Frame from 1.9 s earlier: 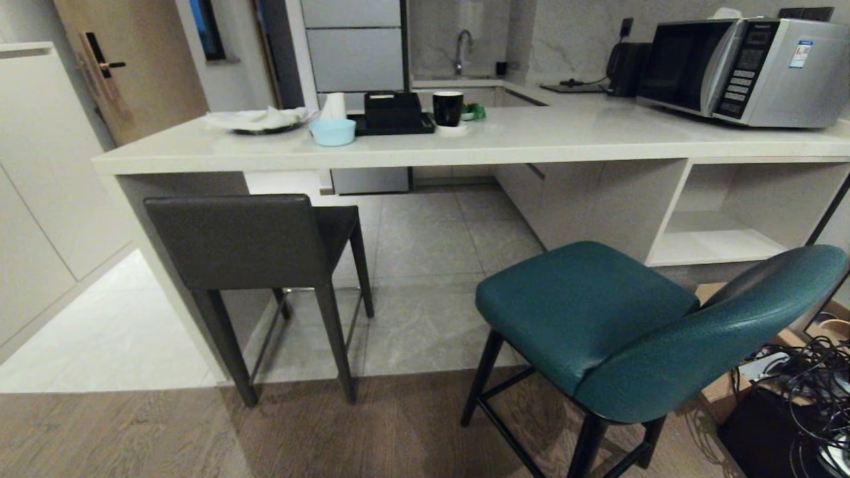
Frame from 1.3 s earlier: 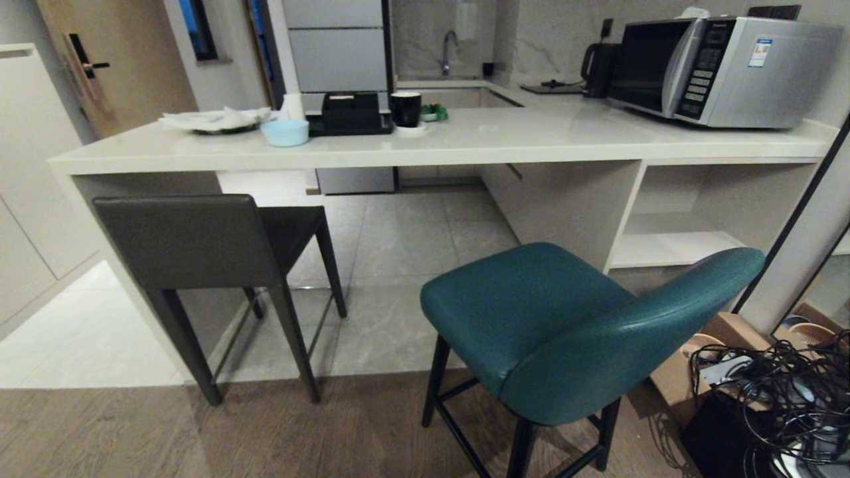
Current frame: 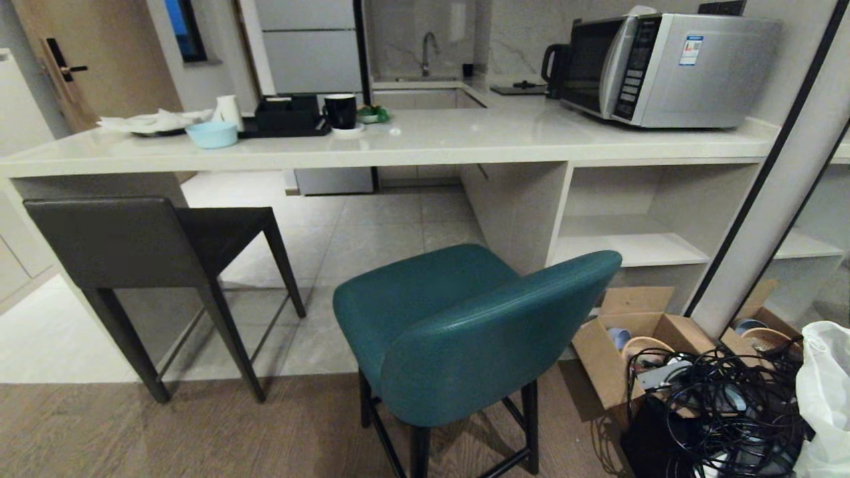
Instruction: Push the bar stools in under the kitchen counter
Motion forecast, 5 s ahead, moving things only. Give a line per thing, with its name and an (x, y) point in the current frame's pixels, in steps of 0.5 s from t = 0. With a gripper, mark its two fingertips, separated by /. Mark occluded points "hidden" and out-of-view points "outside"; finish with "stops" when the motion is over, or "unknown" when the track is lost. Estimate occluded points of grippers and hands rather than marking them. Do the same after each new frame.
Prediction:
teal padded bar stool: (460, 348) (460, 348) (460, 348) (460, 348) (460, 348) (457, 347) (449, 345) (444, 340) (440, 335) stops
robot's left gripper: outside outside (102, 323)/(105, 323) (296, 256)/(299, 256) (336, 311)/(339, 311) (374, 340)/(377, 340) (357, 329)/(360, 329) (333, 311)/(335, 311) (312, 282)/(314, 282) (295, 287)/(297, 286) (316, 306)/(319, 306)
robot's right gripper: outside outside (770, 314)/(771, 314) (661, 225)/(662, 225) (613, 238)/(614, 238) (592, 250)/(593, 250) (576, 249)/(577, 249) (572, 257)/(573, 257) (579, 254)/(580, 254) (584, 235)/(585, 235) (549, 246)/(550, 246)

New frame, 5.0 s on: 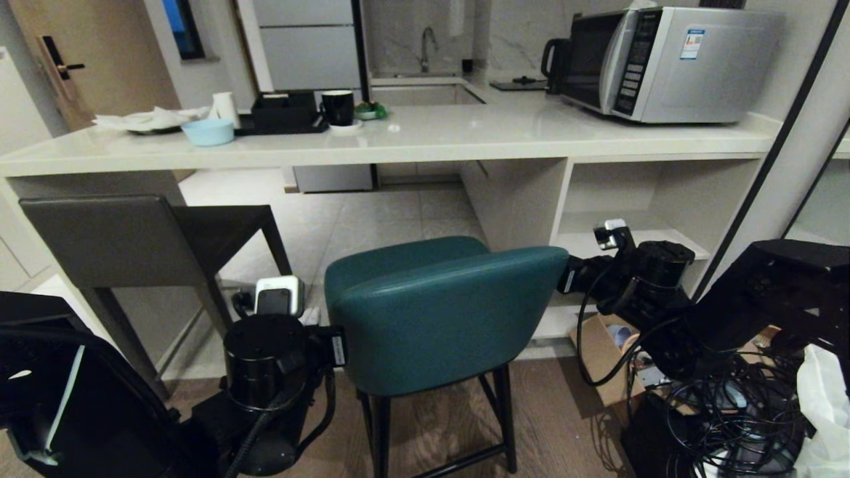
teal padded bar stool: (437, 332) (429, 334) (416, 329) (410, 327) (409, 328) (409, 328) (409, 328) (406, 332) (402, 327) (398, 317) (397, 365)
robot's left gripper: (316, 306)/(319, 306) (300, 298)/(302, 298) (282, 281)/(284, 280) (272, 281)/(274, 281) (270, 321)/(272, 321) (295, 331)/(298, 331) (310, 324)/(312, 325) (320, 329)/(322, 330) (320, 330)/(322, 330) (312, 333)/(314, 334) (265, 359)/(267, 359)
robot's right gripper: (549, 246)/(550, 246) (531, 281)/(531, 280) (517, 290)/(518, 290) (520, 286)/(521, 286) (561, 288)/(562, 287) (540, 313)/(541, 312) (518, 303)/(519, 303) (504, 308)/(505, 307) (501, 310)/(502, 310) (506, 318)/(507, 318) (558, 325)/(559, 324)

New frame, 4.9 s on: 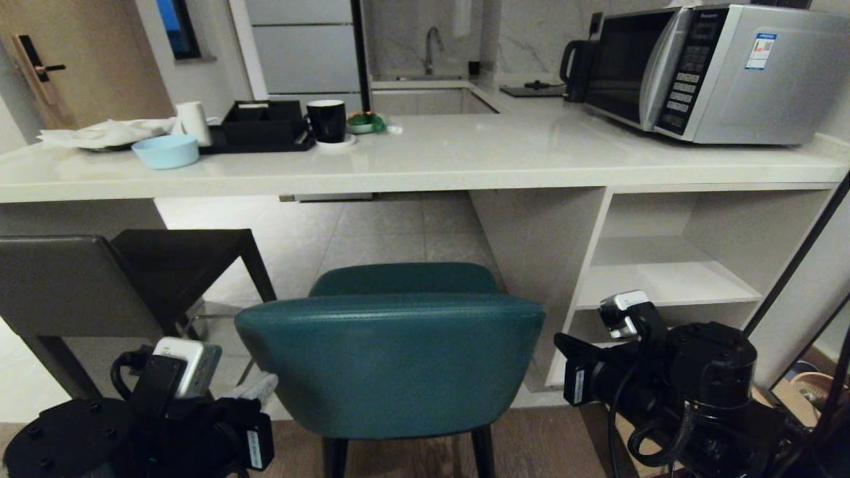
teal padded bar stool: (398, 361) (391, 386) (398, 389) (413, 381) (425, 371) (417, 358) (410, 349) (414, 340) (409, 338) (398, 335) (398, 335)
robot's left gripper: (270, 359)/(272, 359) (193, 332)/(195, 332) (236, 336)/(238, 336) (259, 352)/(261, 352) (297, 332)/(299, 333) (311, 343)/(313, 343) (310, 334)/(312, 334) (315, 307)/(317, 307) (314, 322)/(316, 322) (314, 338)/(316, 339) (284, 325)/(286, 325)
robot's right gripper: (556, 329)/(557, 329) (563, 300)/(564, 300) (526, 308)/(527, 308) (525, 323)/(526, 323) (520, 323)/(521, 323) (502, 303)/(503, 303) (498, 298)/(499, 298) (499, 291)/(500, 291) (493, 286)/(494, 286) (487, 281)/(488, 280) (501, 285)/(502, 284)

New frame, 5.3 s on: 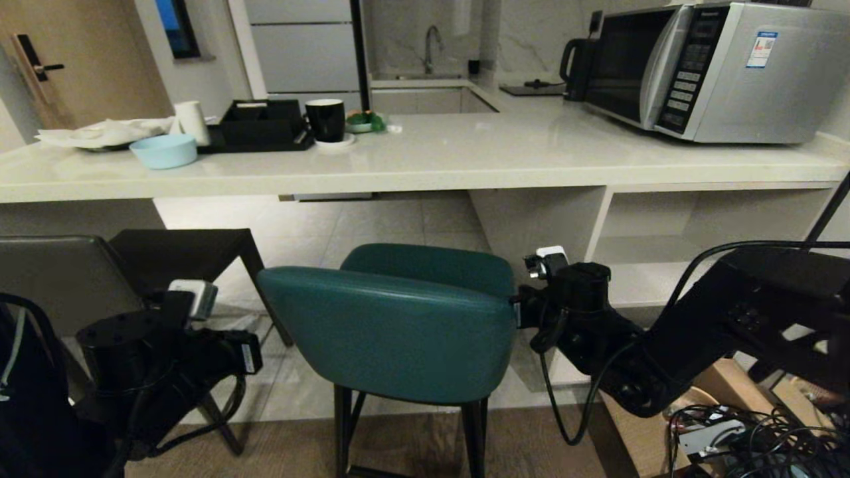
teal padded bar stool: (398, 336) (402, 333) (404, 329) (408, 325) stops
robot's left gripper: (259, 311)/(260, 311) (283, 266)/(285, 266) (306, 272)/(308, 273) (326, 278)/(327, 278) (324, 282)/(326, 283) (325, 285)/(326, 285) (324, 283)/(326, 284) (320, 290)/(322, 290) (261, 259)/(263, 259) (272, 308)/(274, 308) (297, 308)/(299, 308)
robot's right gripper: (519, 282)/(520, 281) (523, 289)/(524, 289) (507, 285)/(508, 285) (521, 264)/(522, 264) (519, 264)/(520, 264) (518, 269)/(519, 268) (516, 269)/(517, 269) (516, 272)/(517, 271) (553, 241)/(554, 241) (612, 225)/(613, 225) (644, 230)/(646, 230)

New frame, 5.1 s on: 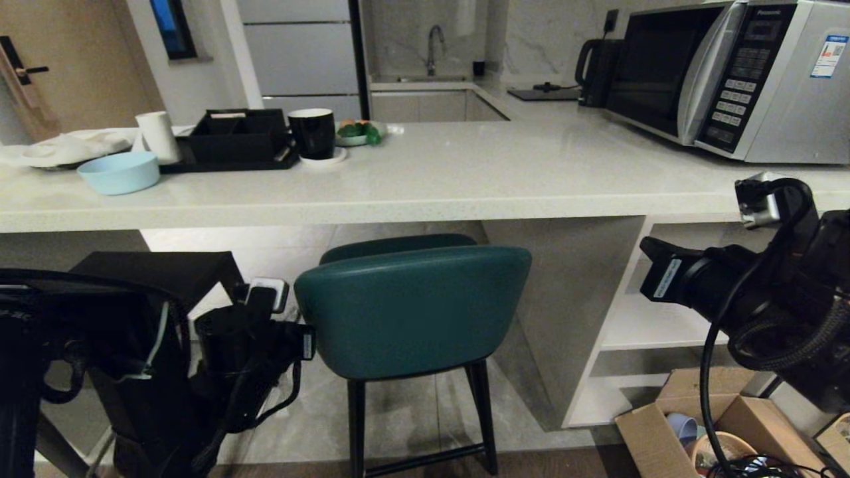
robot's left gripper: (298, 306)/(300, 306) (293, 293)/(295, 293) (286, 282)/(288, 282) (237, 289)/(239, 289) (87, 204)/(90, 203) outside outside outside outside outside outside
robot's right gripper: (645, 232)/(646, 232) (645, 239)/(647, 239) (651, 240)/(653, 240) (691, 242)/(693, 242) outside outside outside outside outside stops

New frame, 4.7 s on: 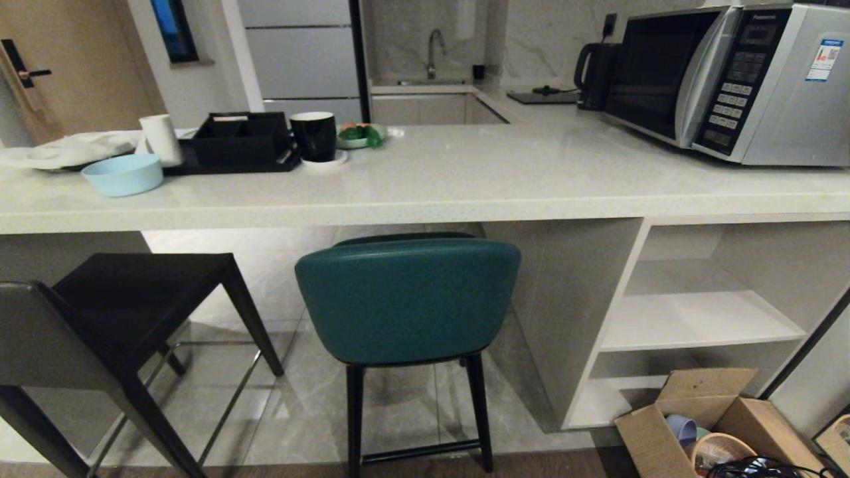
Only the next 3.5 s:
teal padded bar stool: (409, 319) (409, 319) (409, 319) (410, 334) (410, 345) stops

